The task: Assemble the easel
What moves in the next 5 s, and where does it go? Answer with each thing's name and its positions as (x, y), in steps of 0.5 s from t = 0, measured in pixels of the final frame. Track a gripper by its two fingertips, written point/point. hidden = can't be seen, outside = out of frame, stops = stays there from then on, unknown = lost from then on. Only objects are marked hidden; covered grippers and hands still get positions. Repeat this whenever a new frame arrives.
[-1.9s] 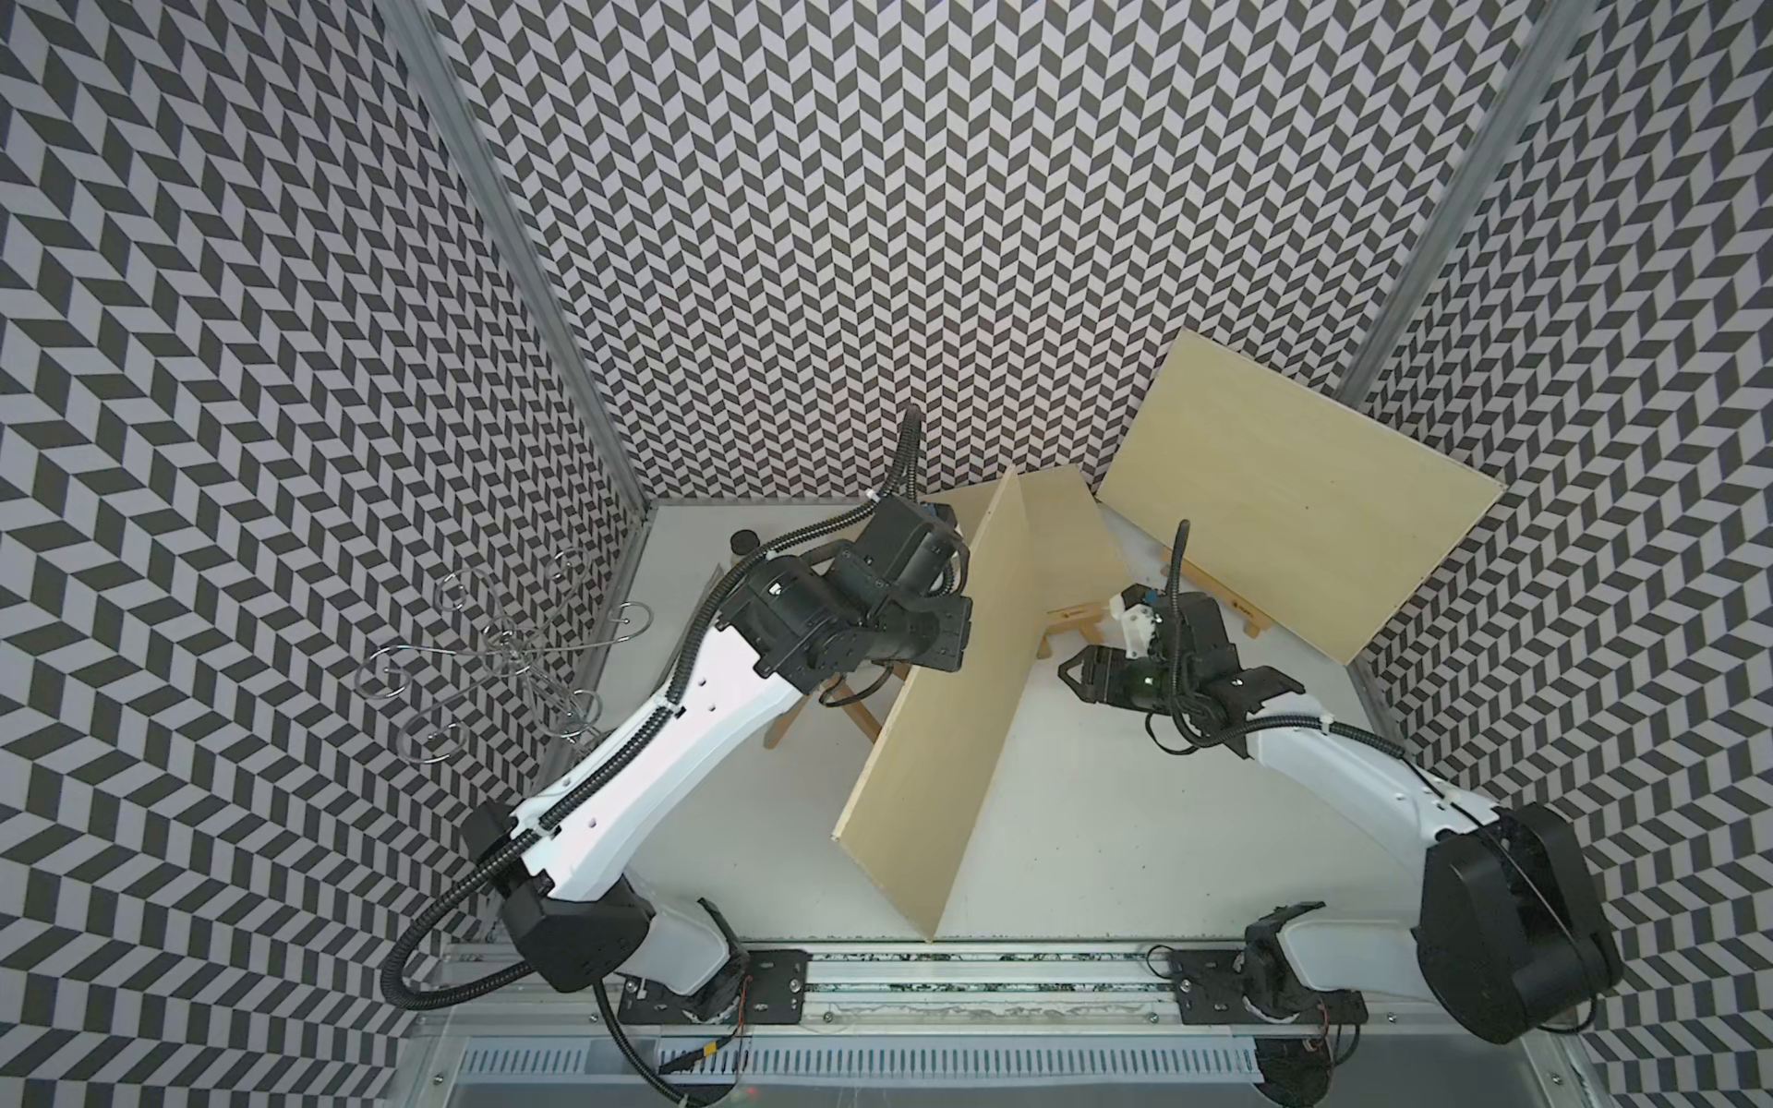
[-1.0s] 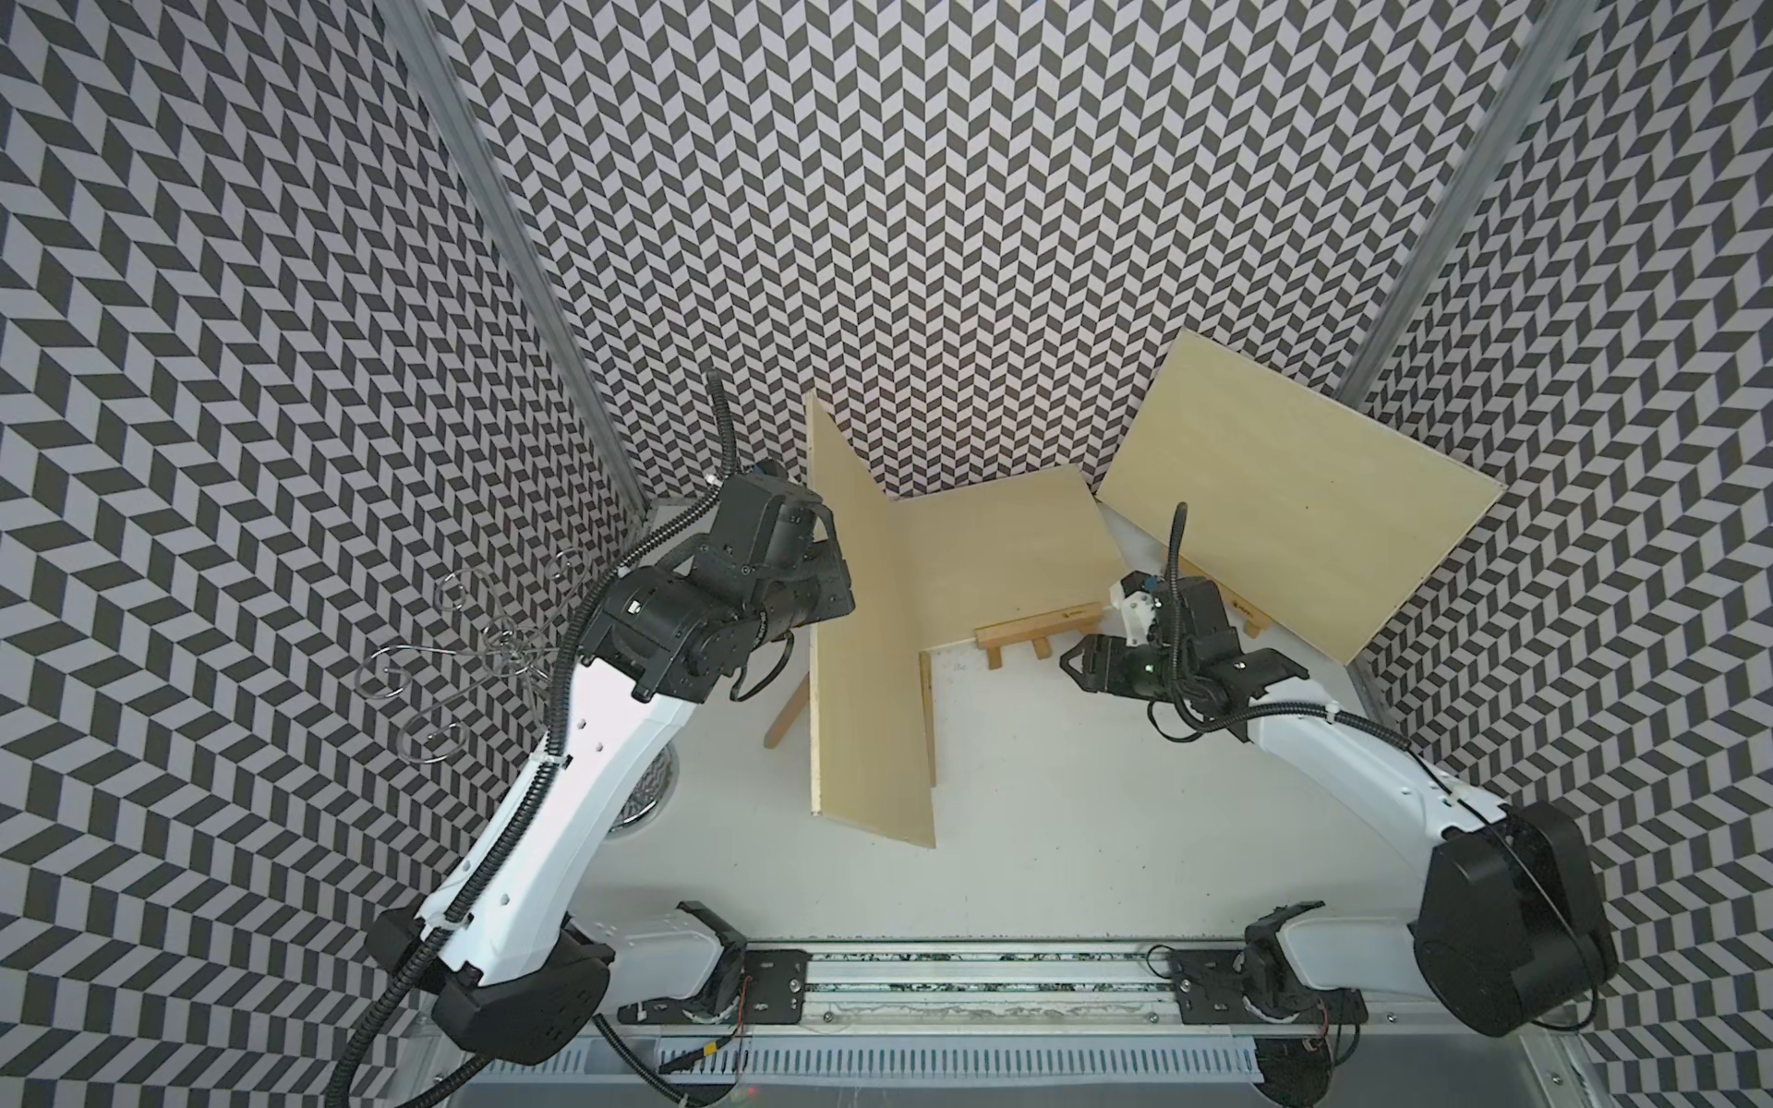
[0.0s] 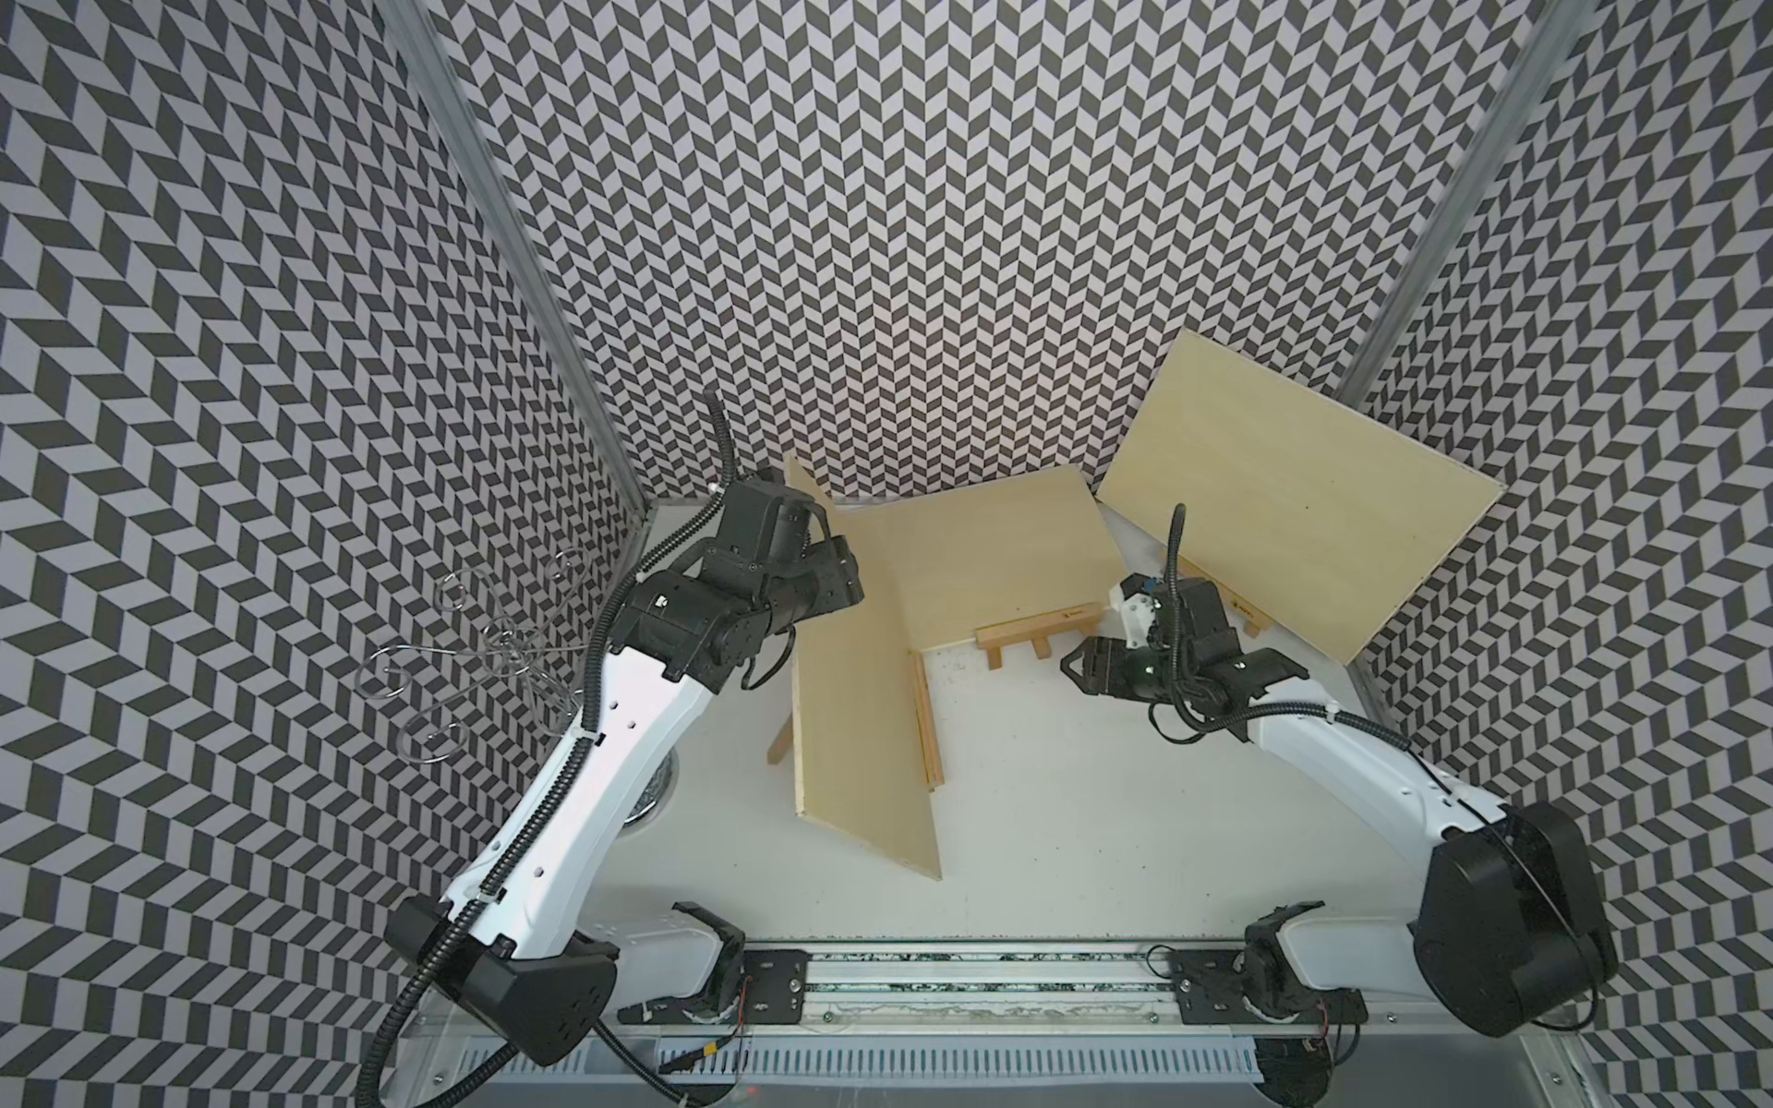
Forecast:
light wooden board: (859, 665) (853, 668) (853, 668) (853, 668) (837, 669) (797, 673) (764, 676) stops
small wooden easel: (856, 706) (853, 706) (853, 706) (853, 706) (841, 707) (809, 710) (784, 712) stops
left gripper: (845, 584)/(859, 571) (911, 548)/(917, 490) (1061, 677)/(1072, 629) (1023, 709)/(1033, 667) (995, 723)/(1007, 681) (955, 709)/(963, 668) (923, 692)/(928, 650) (927, 661)/(928, 615) (926, 655)/(926, 608) stops
right gripper: (1061, 659)/(1075, 679) (1058, 651)/(1072, 670) (1110, 637)/(1121, 659) (1137, 654)/(1151, 676) (1135, 654)/(1149, 676) (1132, 654)/(1148, 676) (1119, 649)/(1132, 671) (1062, 627)/(1060, 649) (1031, 609)/(1022, 632) (1047, 616)/(1037, 638) (1047, 611)/(1037, 636)

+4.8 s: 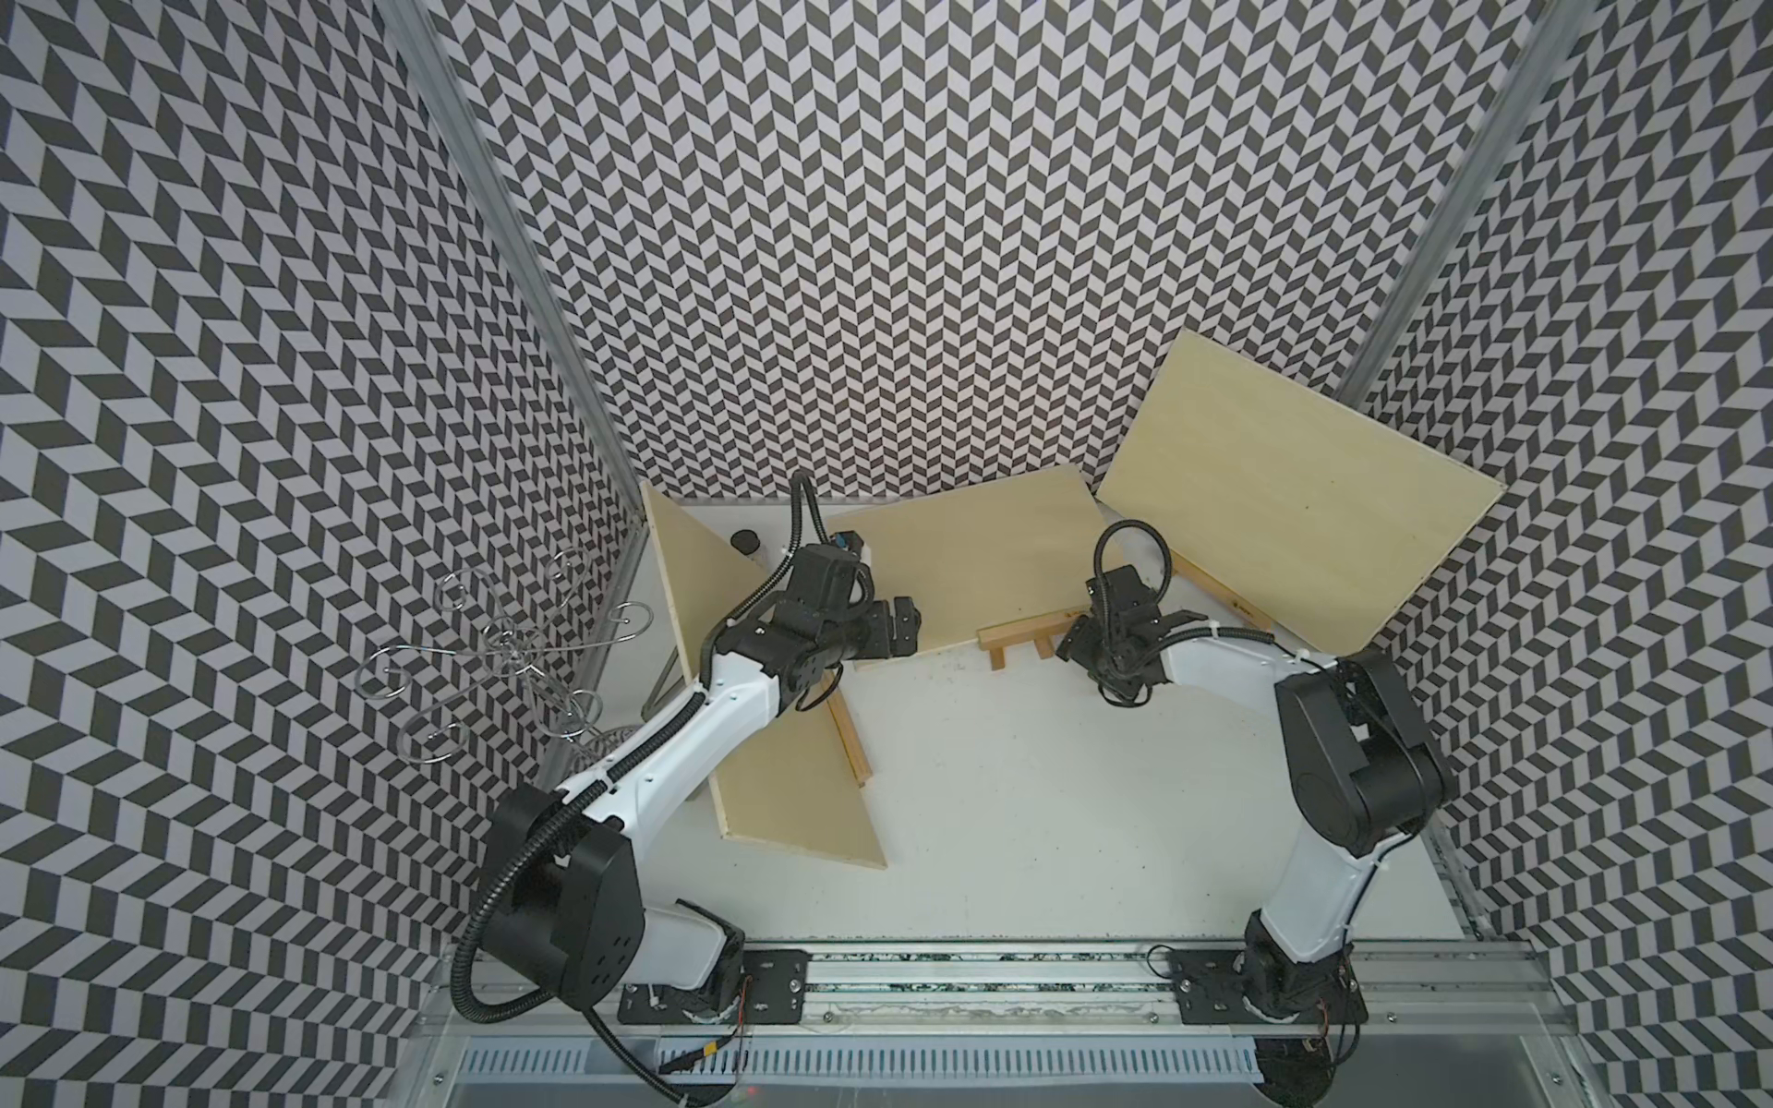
light wooden board: (986, 562) (986, 562) (986, 564) (1001, 594) (1020, 630) (1035, 658) stops
small wooden easel: (1028, 593) (1028, 593) (1028, 595) (1050, 621) (1082, 655) (1110, 683) stops
left gripper: (917, 651)/(914, 601) (917, 651)/(914, 601) (917, 651)/(914, 603) (914, 651)/(909, 604) (922, 638)/(917, 592) (960, 621)/(961, 581) (971, 622)/(976, 583) (963, 642)/(968, 602) (942, 695)/(949, 653) (922, 735)/(929, 692) (915, 747)/(923, 705)
right gripper: (1069, 629)/(1058, 651) (1014, 586)/(1005, 615) (955, 578)/(952, 613) (978, 617)/(977, 653) (1022, 657)/(1021, 694) (1062, 688)/(1062, 731) (1099, 683)/(1095, 726) (1122, 675)/(1114, 716) stops

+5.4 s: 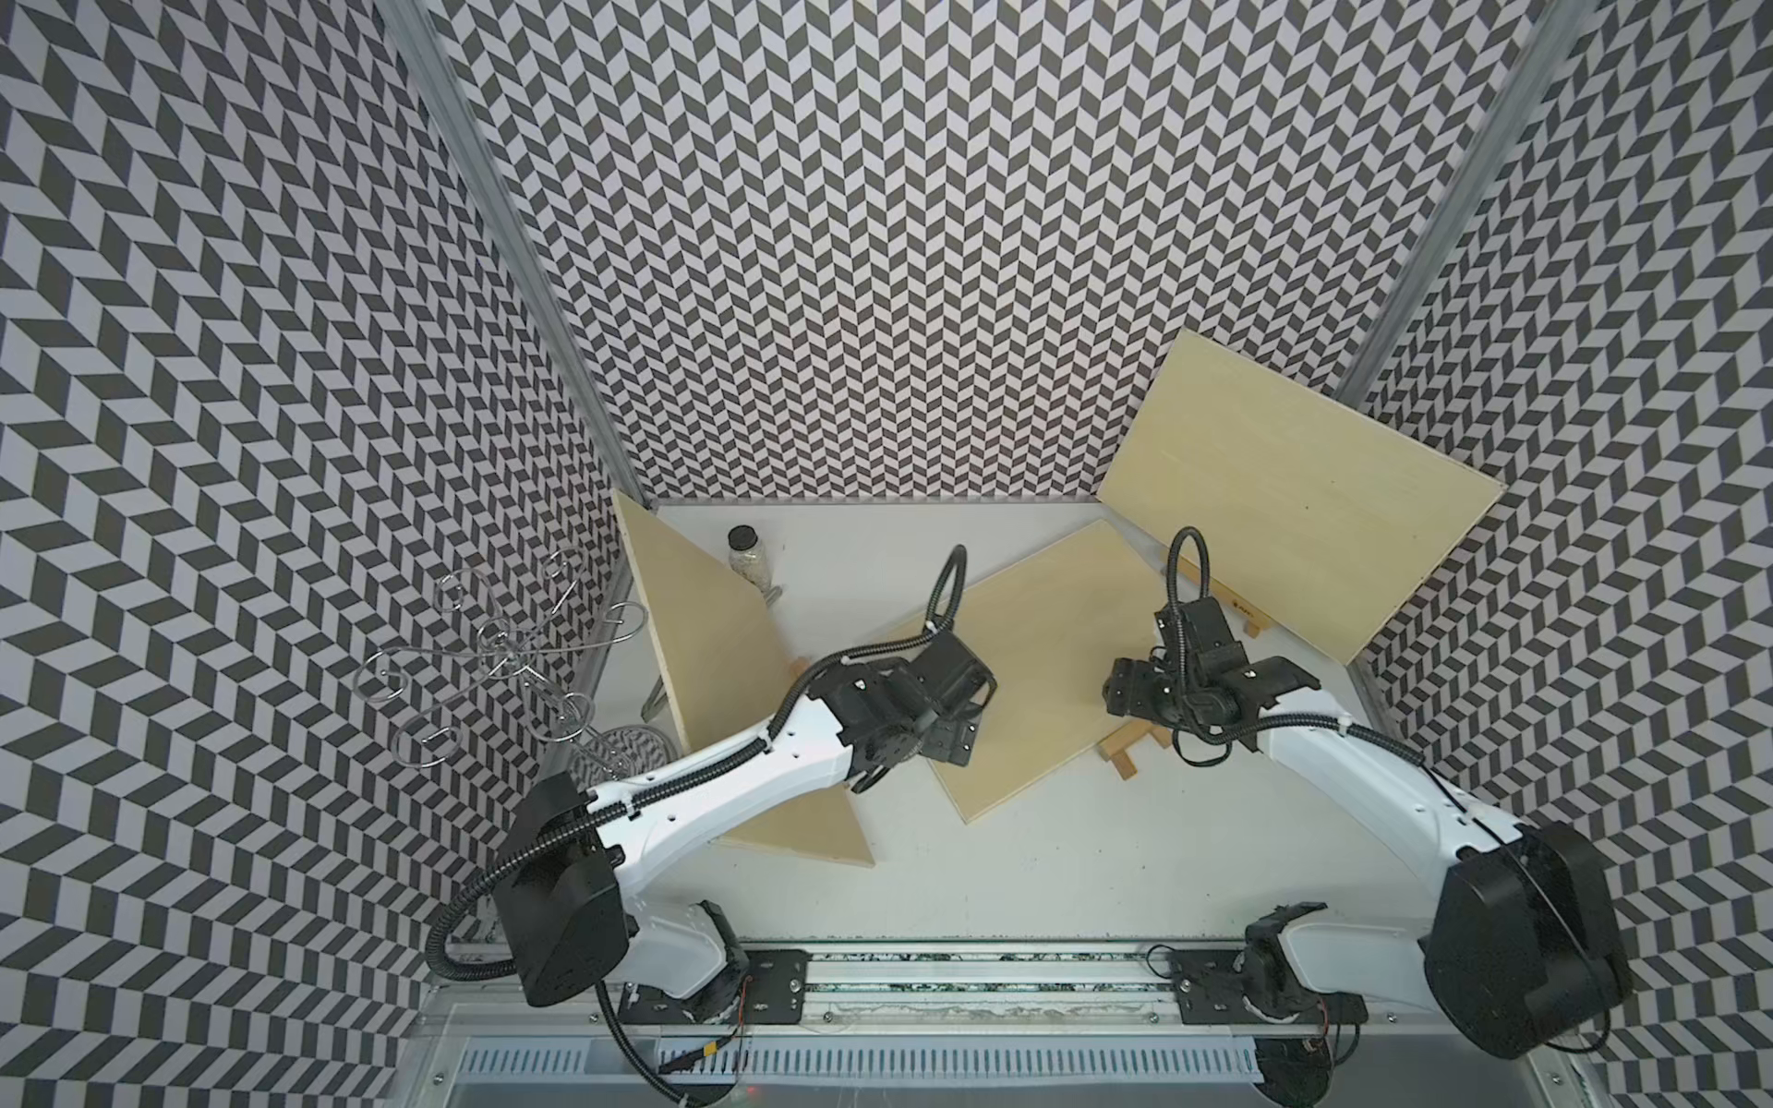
light wooden board: (737, 681) (737, 681) (737, 681) (737, 681) (737, 681) (736, 683) (734, 684) (734, 684) (724, 697) (738, 677) (753, 647)
left gripper: (964, 765)/(978, 723) (1019, 817)/(1047, 787) (922, 540)/(909, 460) (931, 541)/(919, 469) (940, 543)/(929, 477) (942, 553)/(932, 489) (942, 565)/(934, 501) stops
right gripper: (1114, 668)/(1105, 706) (1094, 684)/(1105, 715) (936, 842)/(983, 881) (890, 787)/(923, 814) (843, 731)/(863, 747) (825, 721)/(842, 733) (815, 723)/(831, 731) (812, 726)/(828, 734) (807, 728)/(821, 737) (821, 699)/(835, 709) (836, 667)/(849, 679)

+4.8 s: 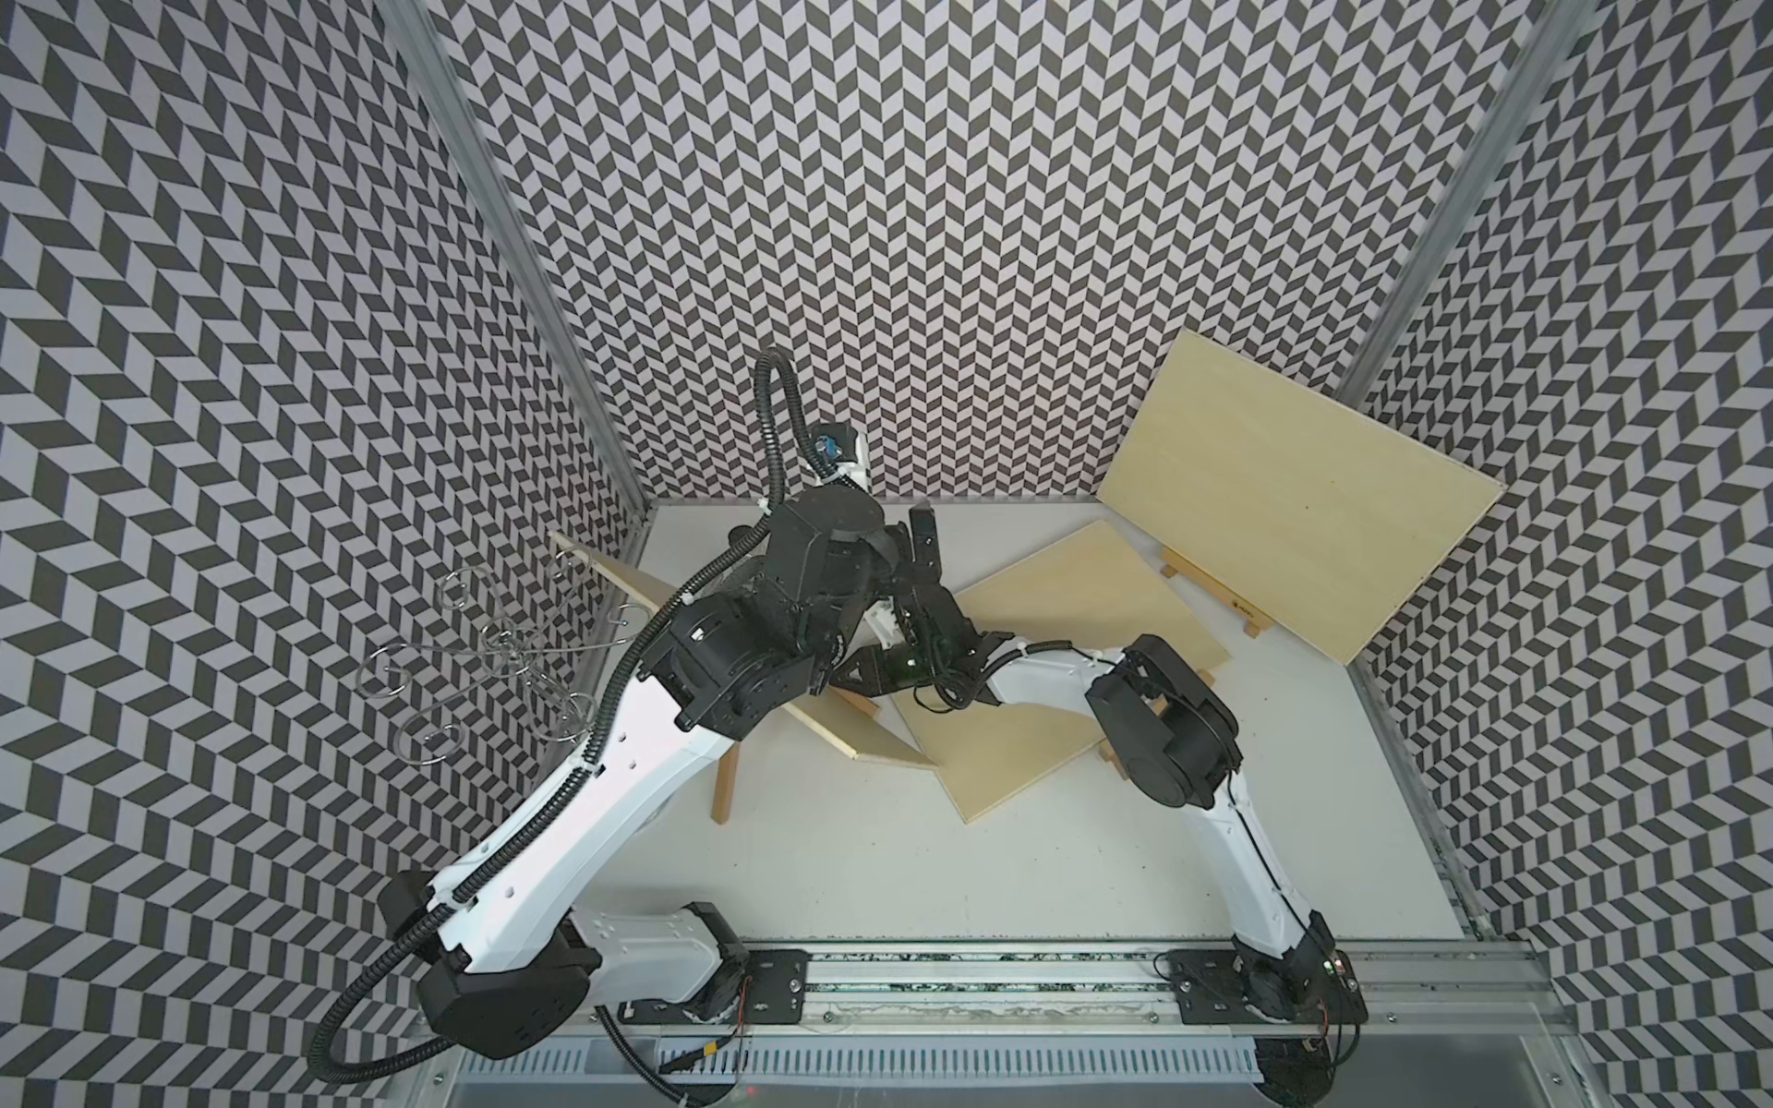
light wooden board: (751, 659) (756, 629) (751, 593) (743, 576) stops
light wooden board: (1039, 662) (1039, 662) (1039, 662) (1039, 662) (1039, 662) (1039, 662) (1039, 662) (1063, 682) (1078, 692) (1089, 699) (1100, 706)
small wooden easel: (776, 701) (773, 668) (762, 632) (751, 612) stops
small wooden easel: (1114, 687) (1114, 687) (1114, 687) (1114, 687) (1114, 687) (1114, 687) (1114, 687) (1149, 700) (1161, 706) stops
left gripper: (936, 576)/(928, 510) (936, 576)/(928, 510) (934, 584)/(925, 518) (934, 592)/(928, 523) (966, 610)/(972, 543) (1052, 636)/(1063, 582) (1064, 588)/(1075, 543) (1056, 610)/(1067, 570) (1047, 643)/(1059, 606) (1040, 675)/(1053, 639) (1033, 706)/(1047, 673)
right gripper: (834, 676)/(848, 687) (839, 654)/(851, 668) (842, 634)/(853, 648) (846, 617)/(856, 634) (928, 597)/(935, 626) (1110, 625)/(1119, 659) (1136, 688)/(1131, 712) (1186, 714)/(1177, 732) (1198, 717)/(1190, 733) stops

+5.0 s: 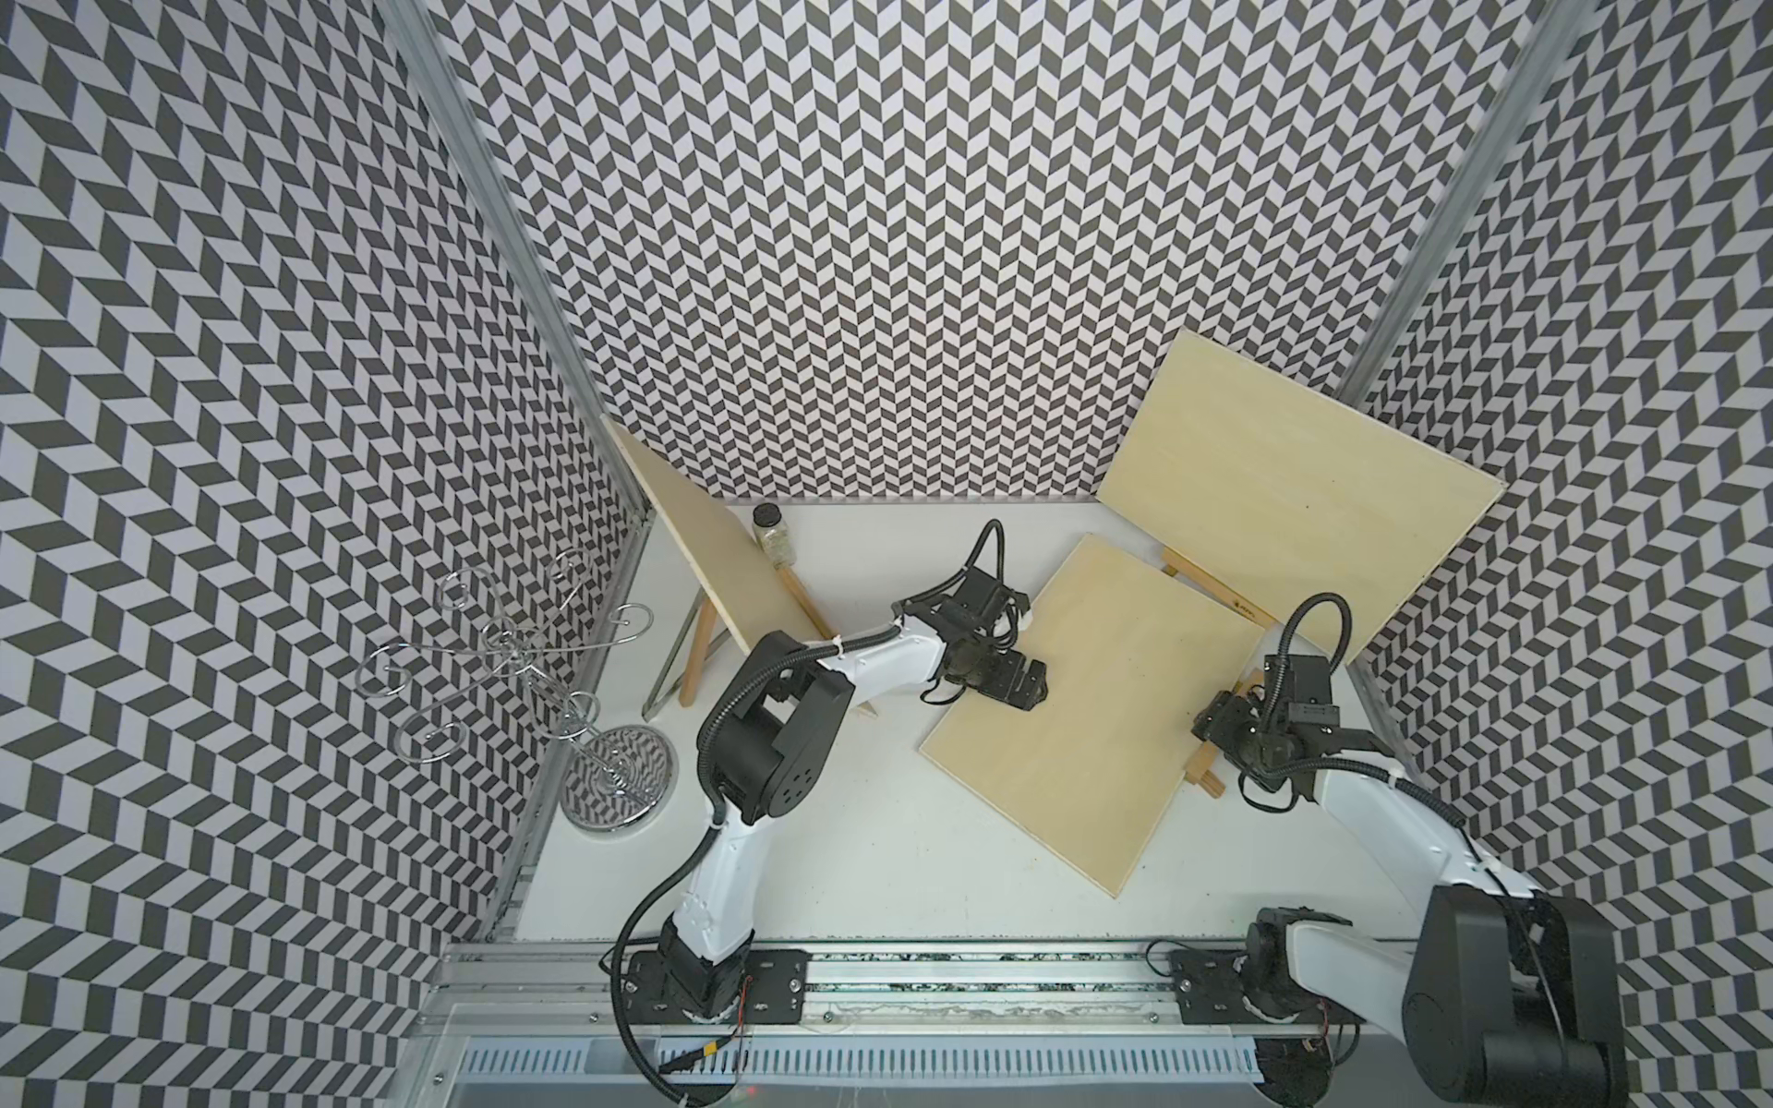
light wooden board: (1100, 706) (1121, 719) (1127, 710) (1122, 699) (1097, 630) (1034, 553) (976, 511) (964, 520) (988, 560) (997, 576) (999, 578)
small wooden easel: (1169, 712) (1177, 712) (1177, 704) (1175, 701) (1172, 701) (1167, 690) (1149, 628) (1090, 544) (1002, 466) (952, 437) (967, 451)
left gripper: (1033, 706)/(1047, 673) (1044, 714)/(1055, 699) (1065, 709)/(1074, 698) (1064, 712)/(1072, 701) (1043, 662)/(1052, 648) (988, 604)/(996, 591) (938, 574)/(947, 560) (929, 582)/(937, 568) (956, 615)/(964, 602) (965, 629)/(973, 615) (966, 629)/(974, 615)
right gripper: (1200, 715)/(1194, 731) (1200, 720)/(1194, 736) (1200, 712)/(1194, 729) (1194, 704)/(1189, 723) (1199, 717)/(1193, 734) (1202, 722)/(1196, 739) (1177, 680)/(1176, 695) (1106, 597)/(1115, 608) (1026, 517)/(1035, 530) (981, 483)/(990, 497) (999, 493)/(1008, 507)

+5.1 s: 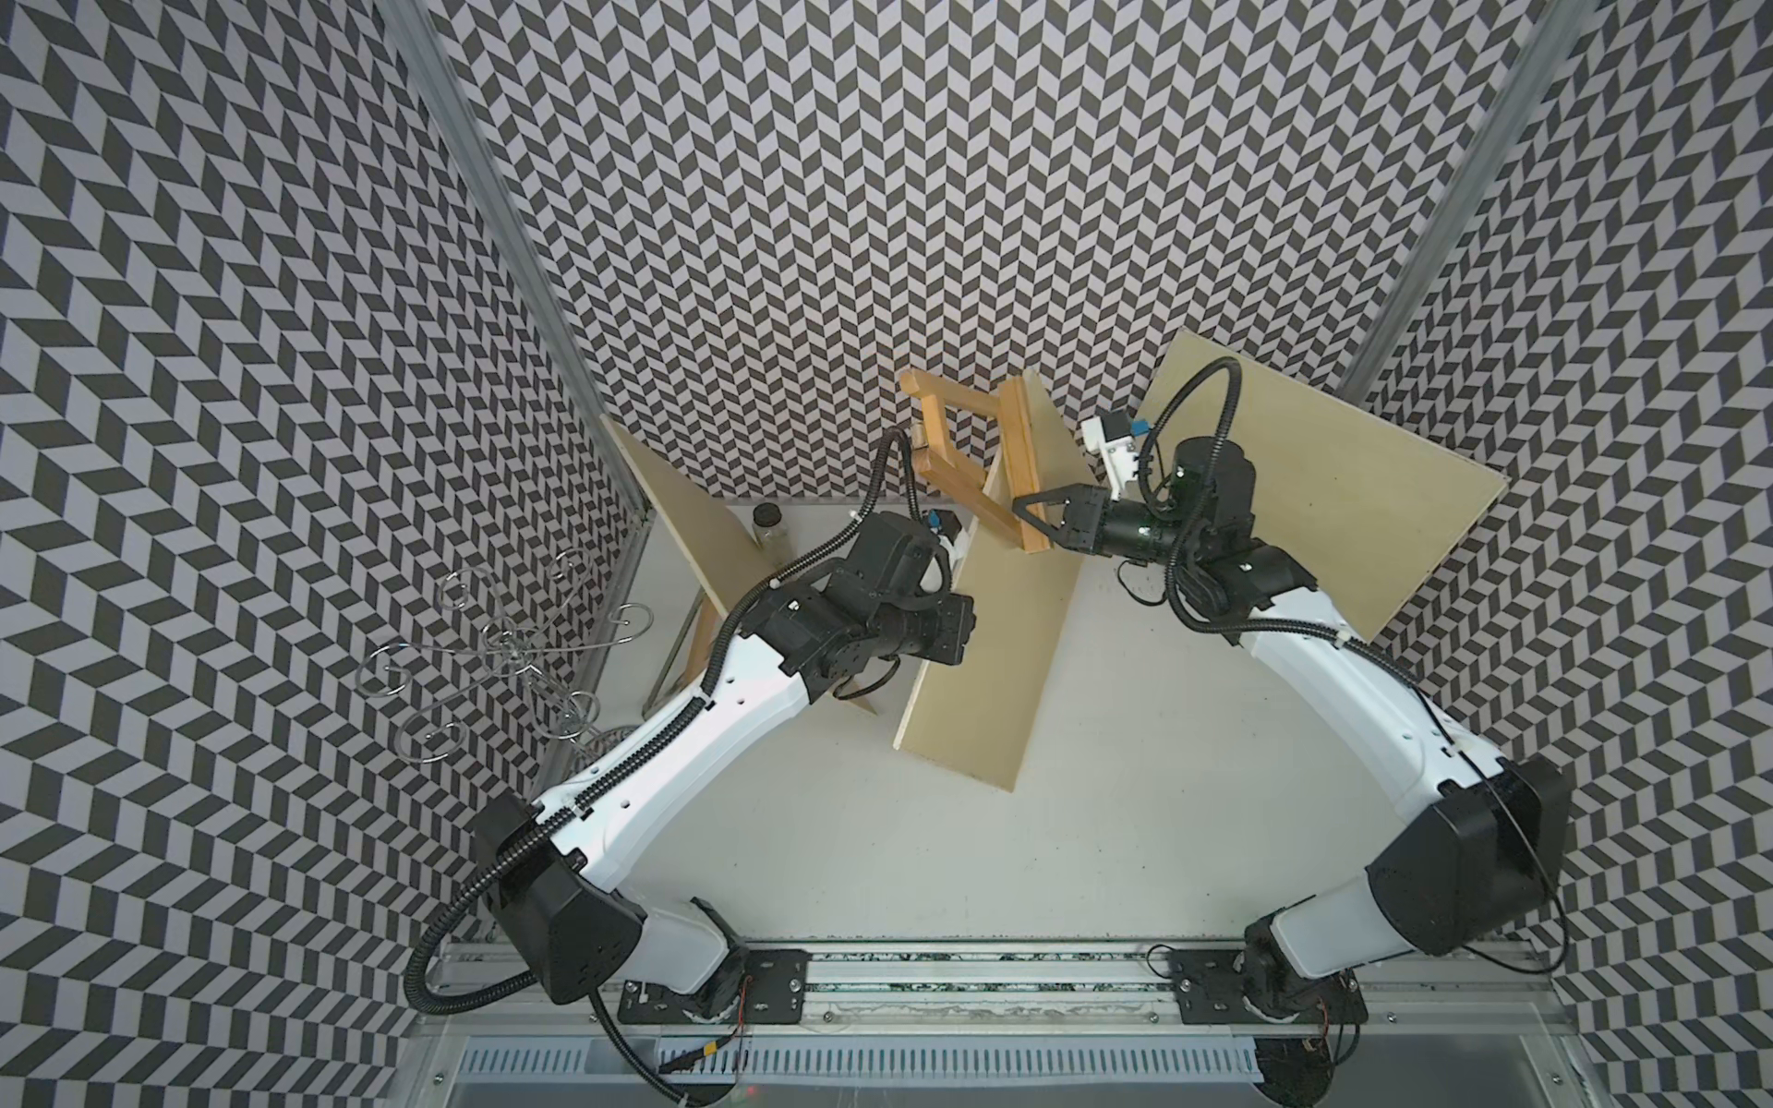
light wooden board: (1000, 579) (1033, 596) (1036, 596) (1012, 584) (1022, 593) (985, 548) (956, 394) (945, 265) (934, 316) (957, 417) (970, 496)
small wooden easel: (978, 457) (1075, 476) (1069, 463) (1098, 454) (1145, 477) (1178, 478) (1159, 522) (1070, 597) (992, 616) (970, 607) hidden
left gripper: (967, 629)/(975, 615) (997, 651)/(1008, 637) (997, 651)/(1008, 637) (979, 633)/(989, 619) (986, 638)/(995, 624) (955, 594)/(965, 582) (924, 475)/(935, 460) (898, 382)/(909, 363) (881, 419)/(894, 400) (906, 494)/(919, 476) (930, 554)/(942, 540)
right gripper: (1011, 499)/(1019, 512) (1108, 512)/(1116, 526) (1116, 496)/(1125, 510) (1151, 487)/(1157, 501) (1187, 534)/(1188, 548) (1210, 546)/(1208, 559) (1191, 584)/(1193, 598) (1113, 647)/(1120, 661) (1042, 658)/(1050, 672) (1036, 634)/(1046, 654) (1073, 598)/(1086, 629)

